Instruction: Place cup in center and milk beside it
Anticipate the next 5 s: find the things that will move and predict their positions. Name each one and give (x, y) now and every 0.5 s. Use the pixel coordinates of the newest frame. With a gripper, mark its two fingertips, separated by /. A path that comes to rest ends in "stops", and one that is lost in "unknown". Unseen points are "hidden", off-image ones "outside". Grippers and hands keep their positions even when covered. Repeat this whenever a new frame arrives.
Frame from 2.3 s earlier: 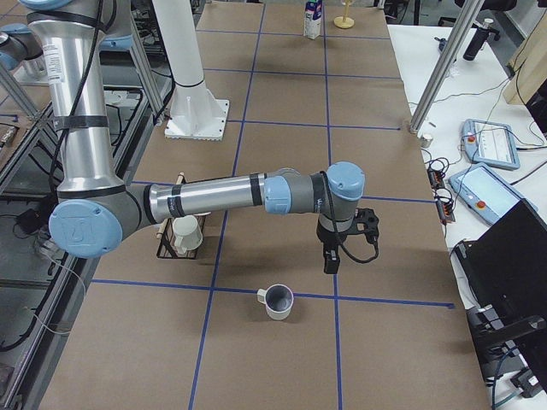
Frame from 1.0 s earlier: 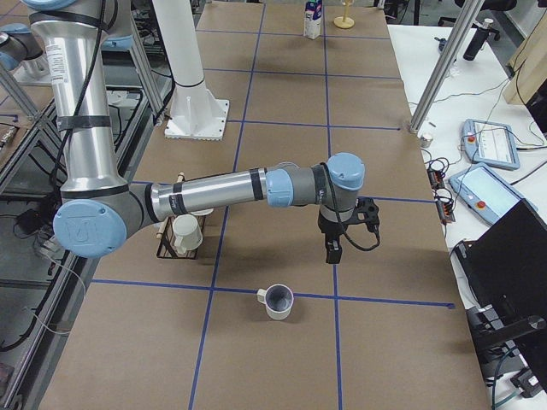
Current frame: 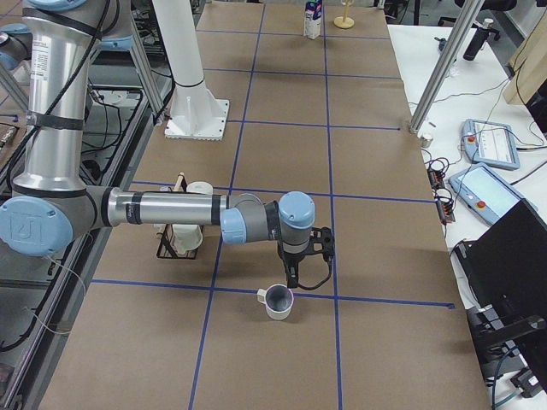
white mug with dark interior: (278, 302) (278, 304) (278, 305) (285, 294) (308, 249) (332, 203) (327, 167) (314, 135) (305, 119) stops
robot's right gripper: (289, 256)/(291, 284) (276, 272)/(277, 295) (274, 281)/(274, 298) (281, 287)/(281, 288) (312, 258)/(312, 259) (336, 194)/(336, 195) (326, 140)/(326, 141) (310, 114)/(310, 115) (300, 109)/(300, 109) (297, 108)/(297, 109) (297, 102)/(302, 108)

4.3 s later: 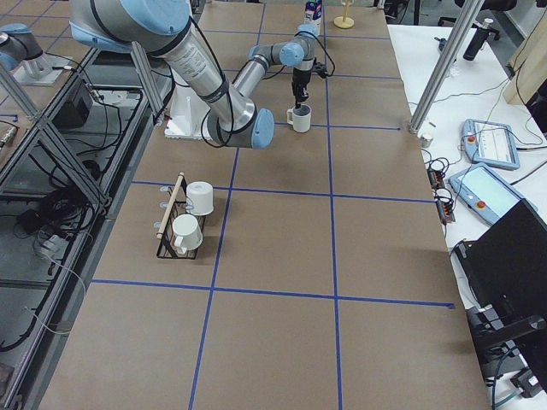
robot's left gripper: outside outside outside outside outside outside outside outside outside outside/(314, 3) outside/(315, 4)
robot's right gripper: (297, 109)/(298, 109) (296, 107)/(298, 110) (305, 94)/(312, 103) (333, 105)/(341, 118) (346, 157)/(358, 173) (328, 219)/(341, 243) (295, 261)/(300, 291) stops

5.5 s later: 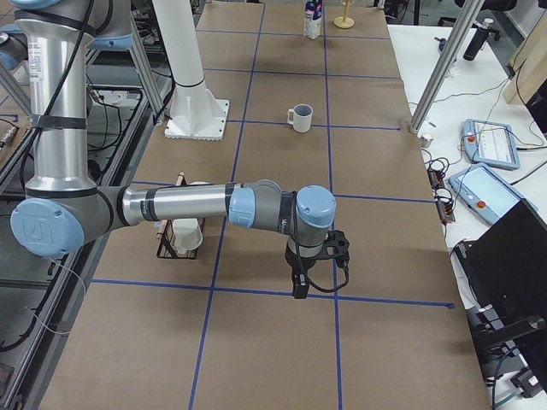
blue and white milk carton: (313, 20) (313, 20) (313, 20) (312, 19) (311, 19) (313, 17) (311, 27) (305, 50) (302, 67) (300, 81) (298, 94)
robot's left gripper: (322, 2)/(314, 6) (321, 5)/(313, 9) (317, 8)/(315, 9) (315, 9)/(314, 10) (315, 6)/(314, 6) outside (318, 6)/(318, 6) (312, 32)/(312, 33) (310, 57)/(309, 58) (308, 71)/(308, 72) (305, 79)/(305, 80)

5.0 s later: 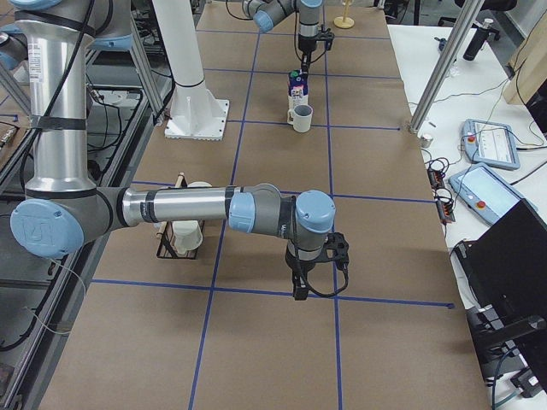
robot's left gripper: (305, 79)/(305, 80) (305, 81)/(305, 81) (306, 83)/(306, 84) (310, 83)/(309, 90) (318, 68)/(315, 77) (331, 39)/(324, 48) outside/(328, 7) outside outside outside outside

